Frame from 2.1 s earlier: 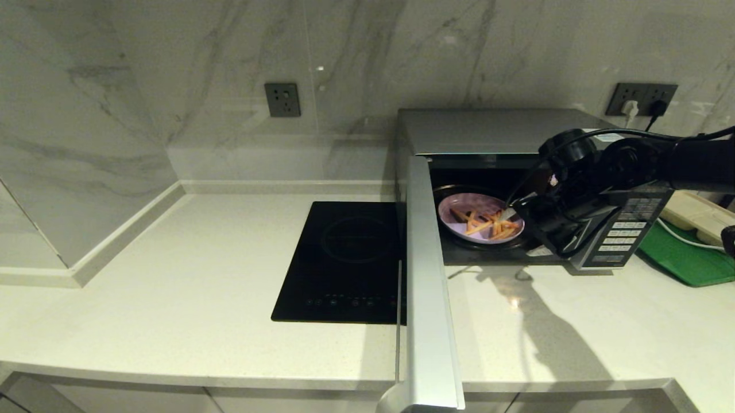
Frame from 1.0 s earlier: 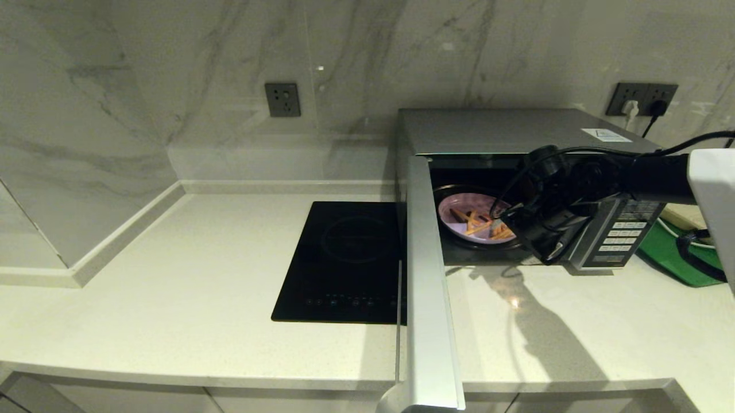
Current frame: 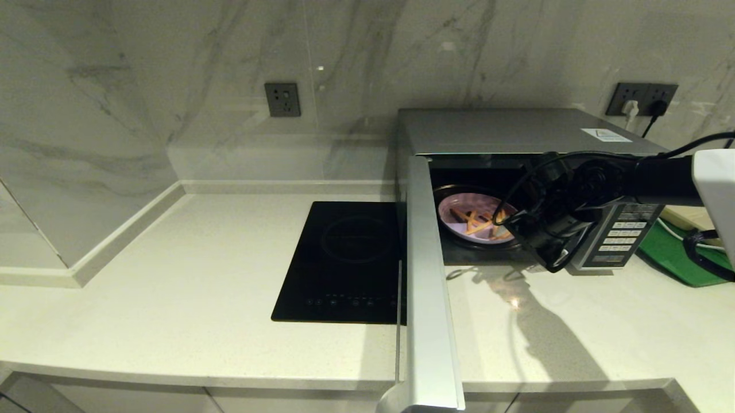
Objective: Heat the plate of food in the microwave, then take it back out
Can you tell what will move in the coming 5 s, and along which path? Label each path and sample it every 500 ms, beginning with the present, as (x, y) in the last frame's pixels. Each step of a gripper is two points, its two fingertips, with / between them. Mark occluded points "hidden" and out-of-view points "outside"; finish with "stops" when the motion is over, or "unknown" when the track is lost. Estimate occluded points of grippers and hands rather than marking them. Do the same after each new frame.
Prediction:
robot's right gripper: (498, 232)/(529, 265) (498, 233)/(529, 266) (498, 233)/(529, 266) (500, 237)/(531, 270) (501, 238)/(533, 272) (502, 237)/(534, 271) (500, 239)/(531, 272) (500, 240)/(531, 274) (500, 239)/(532, 273) (500, 238)/(531, 271) (507, 247)/(524, 265)

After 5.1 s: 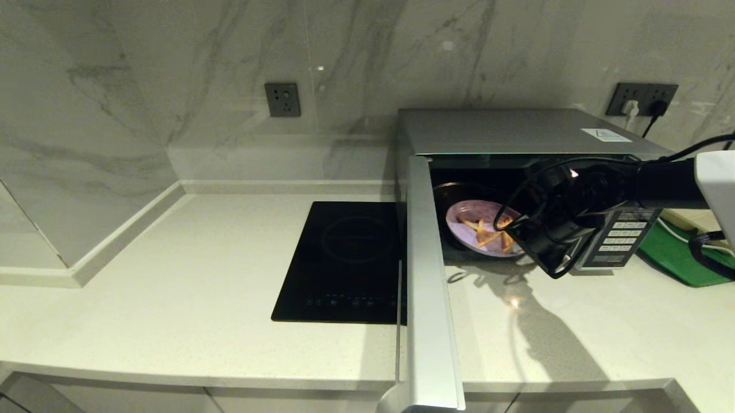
purple plate of fries: (491, 228) (484, 227) (484, 223) (494, 228) (518, 245) (567, 264) (652, 287) (701, 303) (721, 323) (731, 340) (733, 349)
robot's right gripper: (512, 251)/(518, 257) (514, 243)/(515, 244) (518, 237)/(519, 238) (530, 247)/(532, 248) (553, 262)/(555, 263) (615, 290)/(617, 292) (707, 323)/(708, 325) outside outside outside outside

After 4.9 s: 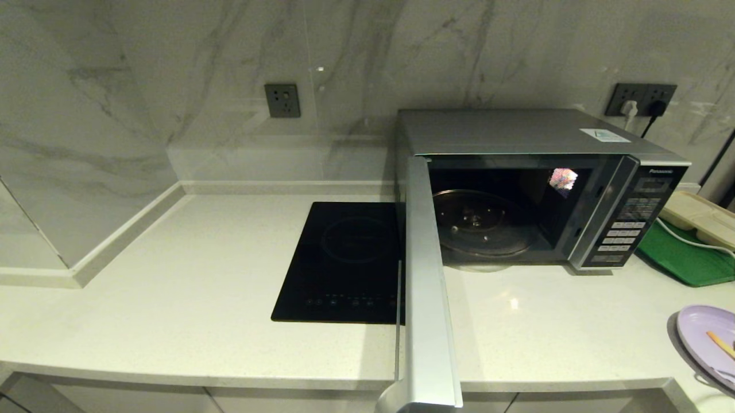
silver-framed microwave door: (425, 294) (425, 294) (425, 294) (425, 294) (425, 294) (425, 294) (425, 294) (425, 294) (441, 296) (480, 300) (514, 295)
robot's right gripper: outside outside outside outside (699, 280)/(700, 281) (586, 179)/(587, 180) (456, 198)/(458, 198) (397, 237)/(400, 237) (379, 269)/(382, 268) (412, 269)/(414, 269) (483, 253)/(485, 254)

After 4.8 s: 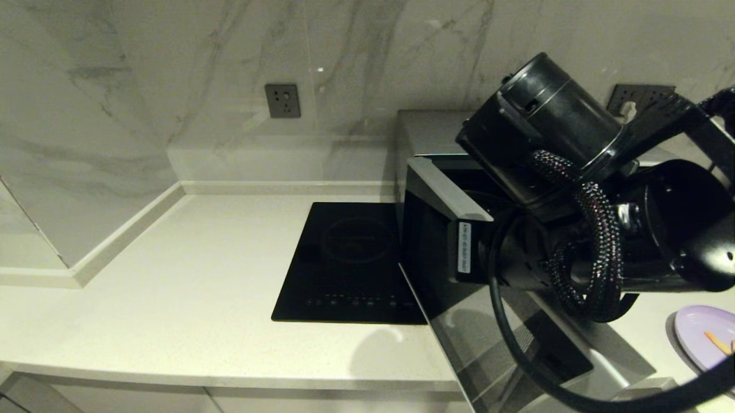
silver-framed microwave door: (503, 303) (531, 282) (545, 259) (535, 233) (523, 218) stops
robot's right gripper: (457, 262)/(459, 262) (522, 251)/(524, 251) (577, 222)/(579, 223) (625, 201)/(626, 202) (632, 194)/(634, 195) (625, 183)/(626, 183) (626, 190)/(627, 191) (622, 214)/(623, 215) (731, 249)/(733, 250) outside outside

